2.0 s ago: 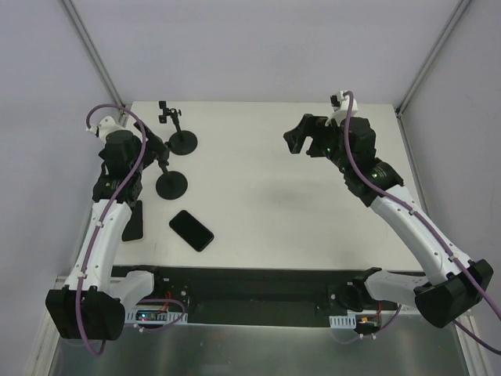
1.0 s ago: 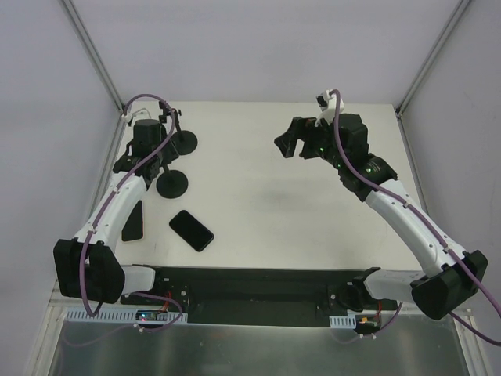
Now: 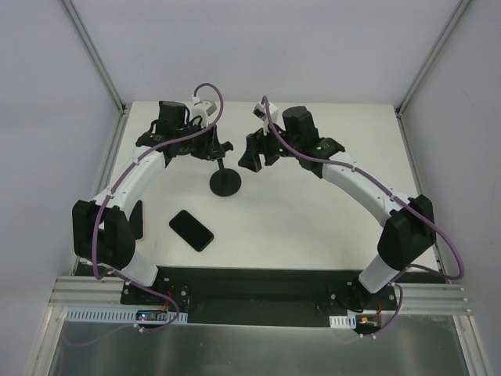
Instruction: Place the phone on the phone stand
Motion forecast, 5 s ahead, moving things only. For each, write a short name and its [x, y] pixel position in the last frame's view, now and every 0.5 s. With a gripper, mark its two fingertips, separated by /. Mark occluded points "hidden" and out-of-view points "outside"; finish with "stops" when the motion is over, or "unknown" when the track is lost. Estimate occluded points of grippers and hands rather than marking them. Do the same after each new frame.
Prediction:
black phone: [191, 230] [191, 230] [191, 230] [191, 230] [191, 230] [191, 230] [192, 230] [194, 229] [194, 229] [185, 228] [190, 198]
robot's left gripper: [219, 151]/[225, 153] [212, 141]/[225, 147] [202, 139]/[217, 144] [163, 165]/[189, 156] [174, 223]/[195, 204] [179, 242]/[197, 221] [181, 239]/[198, 219] [181, 236]/[197, 215] [181, 235]/[193, 219] [172, 229]/[187, 213] [178, 193]/[195, 183]
robot's right gripper: [239, 163]/[253, 151] [230, 160]/[242, 151] [227, 154]/[229, 151] [236, 150]/[237, 149] [233, 158]/[250, 144] [240, 159]/[258, 143] [241, 159]/[258, 143] [241, 158]/[259, 142] [243, 159]/[261, 143] [250, 150]/[272, 137] [221, 207]/[242, 191]

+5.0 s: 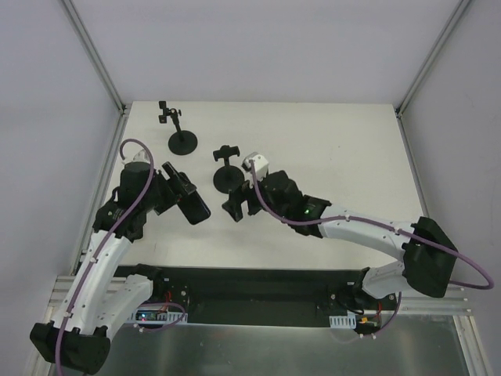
black phone: [189, 199] [200, 181] [205, 186] [216, 195] [227, 203] [232, 204] [237, 200] [239, 197] [239, 197] [212, 170] [183, 166]
robot's left gripper: [177, 197]/[194, 186] [189, 175]/[207, 172] [195, 179]/[211, 177] [201, 183]/[215, 185] [225, 185]/[227, 193] [242, 191]/[241, 197] [249, 184]/[249, 186] [251, 183]/[252, 190] [251, 185]/[251, 187] [221, 154]/[222, 155] [179, 147]/[182, 148]
robot's right gripper: [224, 203]/[244, 188] [211, 208]/[231, 192] [199, 202]/[212, 190] [208, 201]/[209, 199] [226, 214]/[226, 212] [231, 215]/[231, 213] [234, 210]/[234, 207] [235, 207]/[235, 205] [234, 207]/[234, 206] [240, 164]/[260, 157] [235, 153]/[252, 149]

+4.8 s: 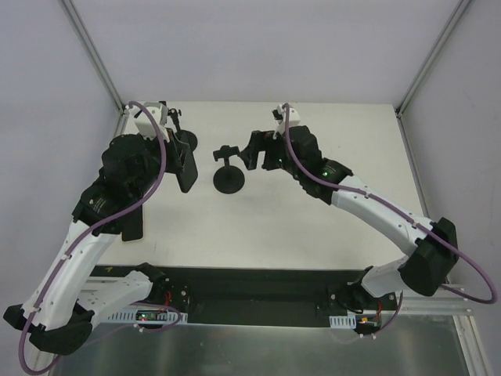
black phone: [185, 164] [180, 168] [183, 169] [193, 171] [219, 184] [246, 192] [265, 185] [262, 179] [257, 182] [252, 182] [247, 181]
black phone stand: [229, 170] [229, 170] [227, 171] [225, 172] [226, 181] [227, 190] [229, 195] [229, 195] [230, 195] hidden hidden
robot's left gripper: [185, 143]/[187, 143] [179, 152]/[182, 152] [186, 148]/[188, 148] [192, 150]/[194, 150] [212, 155]/[213, 156] [254, 182]/[254, 184] [277, 181]/[276, 183] [275, 171]/[275, 173] [272, 171]/[271, 172] [254, 169]/[255, 171] [243, 172]/[245, 174]
robot's right gripper: [242, 153]/[266, 149] [229, 159]/[245, 152] [231, 157]/[239, 152] [230, 154]/[232, 153] [238, 161]/[239, 161] [251, 170]/[251, 169] [251, 174]/[251, 173] [253, 174]/[253, 173] [254, 173]/[254, 172] [250, 171]/[250, 171] [254, 182]/[255, 182]

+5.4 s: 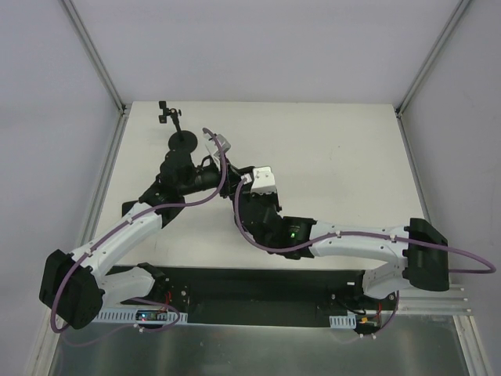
black phone: [243, 180] [244, 174] [244, 176] [247, 192] [247, 198] [249, 192] [252, 185] [253, 181] stops
black phone stand: hidden hidden [242, 188] [248, 203] [250, 213] [251, 207] [253, 202] [254, 198] [253, 198] [252, 196] [252, 193]
robot's left gripper: [248, 174]/[250, 176] [251, 164]/[252, 165] [250, 162]/[252, 164] [257, 189]/[256, 191] [258, 188]/[258, 190] [256, 188]/[256, 191] [260, 174]/[261, 177] [261, 169]/[261, 171] [259, 175]/[260, 177] [261, 173]/[262, 176] [262, 170]/[262, 172]
robot's right gripper: [260, 185]/[260, 185] [242, 197]/[267, 188] [255, 177]/[278, 157] [255, 206]/[261, 188] [250, 203]/[250, 198] [244, 202]/[251, 196] [259, 184]/[274, 164] [258, 196]/[266, 179] [255, 197]/[260, 182] [253, 191]/[253, 189] [253, 194]/[258, 179]

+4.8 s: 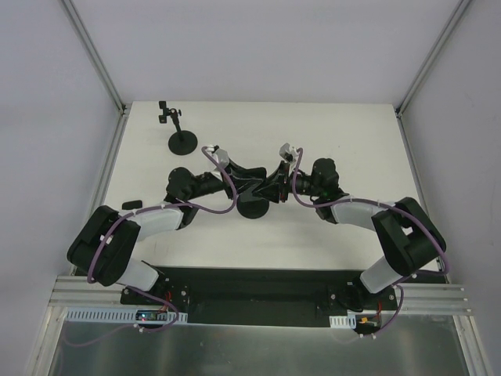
black phone: [252, 184] [252, 178] [252, 178] [251, 177] [250, 175] [252, 170] [261, 141] [270, 111] [272, 97] stops
black phone stand: [252, 196] [252, 190] [252, 190] [252, 190] [252, 190] [254, 186] [262, 160] [271, 133] [271, 118] stops
robot's left gripper: [260, 173]/[261, 175] [257, 161]/[260, 168] [228, 154]/[242, 168] [182, 136]/[208, 138] [176, 146]/[203, 150] [176, 147]/[203, 152] [178, 148]/[204, 153] [182, 148]/[208, 153] [188, 152]/[210, 155] stops
robot's right gripper: [252, 191]/[253, 188] [275, 180]/[286, 163] [272, 173]/[291, 163] [249, 171]/[276, 163] [235, 166]/[264, 160] [240, 167]/[266, 163] [242, 160]/[265, 154] [263, 108]/[286, 106] [266, 84]/[286, 83] [263, 84]/[284, 83] [260, 85]/[280, 82]

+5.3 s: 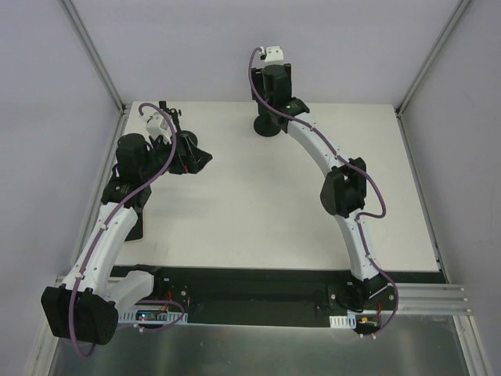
black phone stand: [179, 130] [179, 130] [179, 130] [179, 130] [179, 129] [180, 128] [180, 133] [191, 155] [217, 188] hidden hidden
robot's left gripper: [189, 152]/[210, 154] [180, 149]/[202, 149] [150, 146]/[175, 141] [156, 144]/[168, 129] [161, 118]/[164, 105] [164, 114]/[166, 100] [167, 106]/[167, 100] [192, 140]/[193, 135] [203, 170]/[205, 162] [166, 185]/[178, 171] [147, 192]/[168, 189]
robot's right gripper: [260, 85]/[280, 81] [259, 86]/[285, 81] [275, 111]/[305, 107] [268, 157]/[293, 148] [285, 149]/[310, 145] [284, 151]/[309, 147] [284, 150]/[308, 146] [274, 151]/[297, 147] [239, 170]/[263, 158] [213, 183]/[242, 176] [195, 184]/[216, 179]

